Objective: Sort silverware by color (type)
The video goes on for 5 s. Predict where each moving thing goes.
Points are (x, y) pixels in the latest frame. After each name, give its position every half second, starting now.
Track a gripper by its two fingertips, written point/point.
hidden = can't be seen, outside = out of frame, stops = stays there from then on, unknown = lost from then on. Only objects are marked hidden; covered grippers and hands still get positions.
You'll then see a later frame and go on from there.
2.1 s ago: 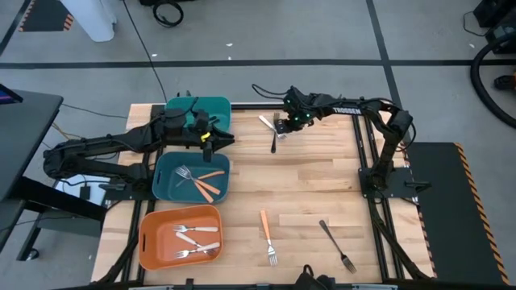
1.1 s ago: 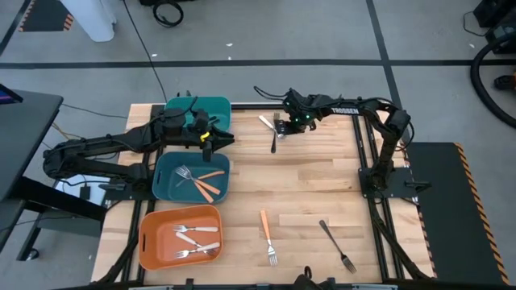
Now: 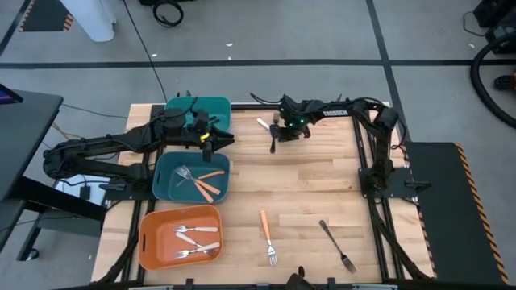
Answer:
white-handled fork: (270, 128) (267, 130) (268, 121) (257, 112) (248, 116) (242, 120) (234, 130) (214, 164) (190, 205) (179, 235) (186, 245)
robot's left gripper: (234, 136)/(235, 140) (234, 136)/(235, 140) (234, 136)/(235, 140) (240, 130)/(241, 134) (247, 117)/(247, 121) (246, 114)/(247, 118) (246, 117)/(247, 119) (223, 157)/(222, 159) (193, 213)/(192, 215) (184, 232)/(183, 235) (186, 232)/(185, 237)
robot's right gripper: (279, 142)/(283, 142) (280, 142)/(280, 142) (286, 134)/(286, 134) (271, 116)/(271, 116) (261, 131)/(261, 130) (257, 136)/(257, 136) (256, 138)/(256, 136) (253, 142)/(253, 139) (253, 144)/(253, 141) (252, 142)/(253, 140) (254, 150)/(255, 147)

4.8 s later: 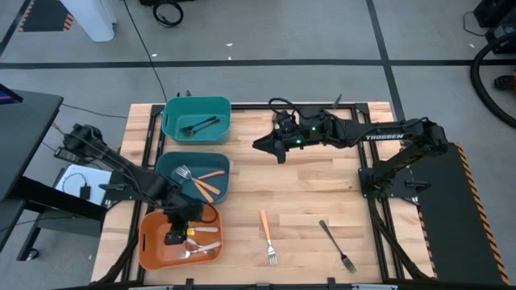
white-handled fork: (186, 243) (185, 248) (179, 250) stops
black fork: (338, 247) (338, 247) (338, 247) (338, 247) (338, 247) (338, 247) (338, 247) (338, 247) (330, 238) (311, 216) (277, 159)
robot's left gripper: (186, 232)/(185, 237) (189, 231)/(188, 236) (192, 219)/(191, 225) (212, 187)/(213, 193) (230, 183)/(230, 189) (233, 183)/(233, 188) (233, 182)/(234, 188) (234, 182)/(234, 188) (236, 173)/(237, 179) (245, 152)/(247, 157) (251, 141)/(254, 144)
robot's right gripper: (253, 146)/(254, 143) (254, 153)/(255, 151) (269, 169)/(270, 166) (326, 202)/(329, 198) (332, 223)/(336, 219) (333, 241)/(338, 238) (338, 245)/(343, 241) (339, 250)/(344, 247) (339, 245)/(340, 244) (311, 219)/(312, 219) (277, 162)/(277, 162)

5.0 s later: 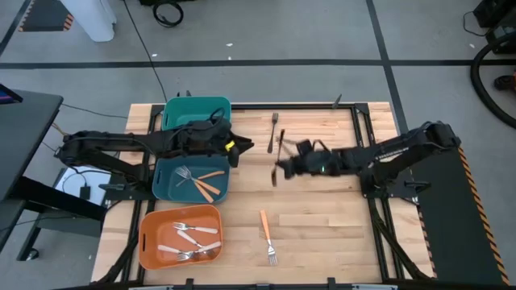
black fork: (277, 159) (261, 142) (258, 147) (259, 143) (258, 144) (251, 137) (233, 118) (216, 111) (202, 124) (199, 130) (199, 130)
robot's left gripper: (251, 141)/(254, 144) (260, 139)/(262, 142) (259, 141)/(262, 143) (255, 135)/(258, 137) (262, 134)/(265, 137) (264, 135)/(264, 135) (248, 115)/(248, 115) (215, 96)/(215, 96) (203, 104)/(205, 107) (210, 94)/(214, 96) (221, 96)/(223, 100)
robot's right gripper: (277, 162)/(277, 162) (260, 145)/(260, 145) (257, 150)/(258, 150) (259, 146)/(259, 146) (257, 150)/(257, 150) (257, 149)/(258, 148) (258, 138)/(261, 136) (262, 128)/(264, 125) (267, 115)/(269, 113) (269, 115)/(273, 114) (260, 156)/(262, 155)

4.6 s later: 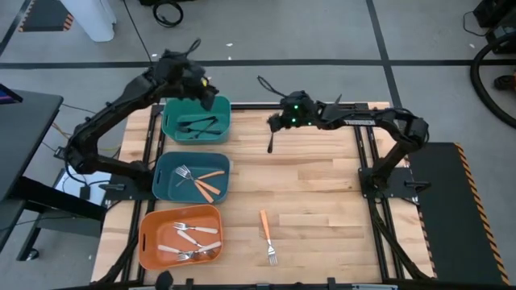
robot's left gripper: (215, 89)/(218, 92) (221, 103)/(223, 107) (225, 139)/(226, 144) (234, 166)/(234, 171) (252, 207)/(252, 212) (265, 226)/(263, 231) (271, 229)/(267, 233) (271, 226)/(267, 230) (272, 226)/(268, 230) (267, 227)/(262, 230) (265, 226)/(260, 229)
robot's right gripper: (267, 121)/(270, 120) (259, 165)/(260, 163) (260, 201)/(262, 198) (279, 238)/(280, 234) (307, 272)/(306, 267) (302, 268)/(302, 263) stops

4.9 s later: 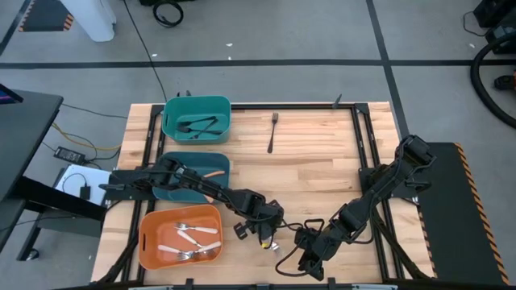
orange-handled fork: (264, 232) (264, 231) (263, 223) (247, 193) (222, 148) (202, 146) (196, 159) (198, 172) (200, 173) (204, 172) (202, 180)
robot's left gripper: (265, 226)/(261, 229) (262, 226)/(260, 228) (263, 222)/(262, 225) (246, 189)/(245, 192) (212, 148)/(212, 152) (189, 140)/(189, 144) (190, 158)/(191, 162) (191, 175)/(192, 179) (198, 169)/(199, 172) (197, 173)/(198, 177) (199, 173)/(202, 177)
robot's right gripper: (298, 269)/(299, 264) (298, 268)/(298, 263) (297, 272)/(298, 267) (297, 272)/(298, 268) (275, 239)/(276, 234) (255, 178)/(258, 175) (252, 132)/(253, 132) (259, 111)/(260, 110) (256, 111)/(257, 110) (256, 109)/(257, 107) (261, 114)/(265, 113)

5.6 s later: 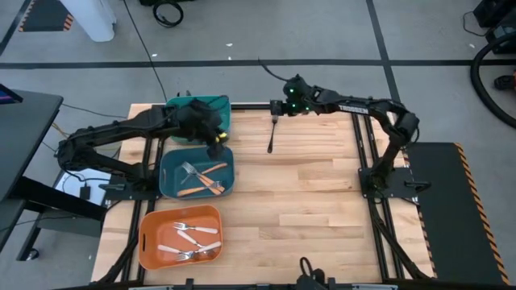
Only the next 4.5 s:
black fork: (272, 133) (272, 133) (272, 133) (274, 133) (281, 134) (271, 124) (251, 99) (246, 100) stops
robot's left gripper: (224, 135)/(227, 140) (230, 128)/(233, 134) (230, 128)/(232, 134) (230, 128)/(232, 134) (230, 128)/(232, 134) (228, 126)/(231, 131) (234, 105)/(239, 107) (239, 94)/(244, 95) (238, 91)/(242, 92) (237, 92)/(237, 92)
robot's right gripper: (273, 110)/(279, 110) (273, 124)/(280, 123) (269, 128)/(275, 128) (274, 135)/(280, 134) (284, 137)/(285, 137) (274, 131)/(274, 130) (246, 94)/(246, 93) (246, 104)/(246, 103) (244, 109)/(244, 108) (243, 108)/(245, 106)

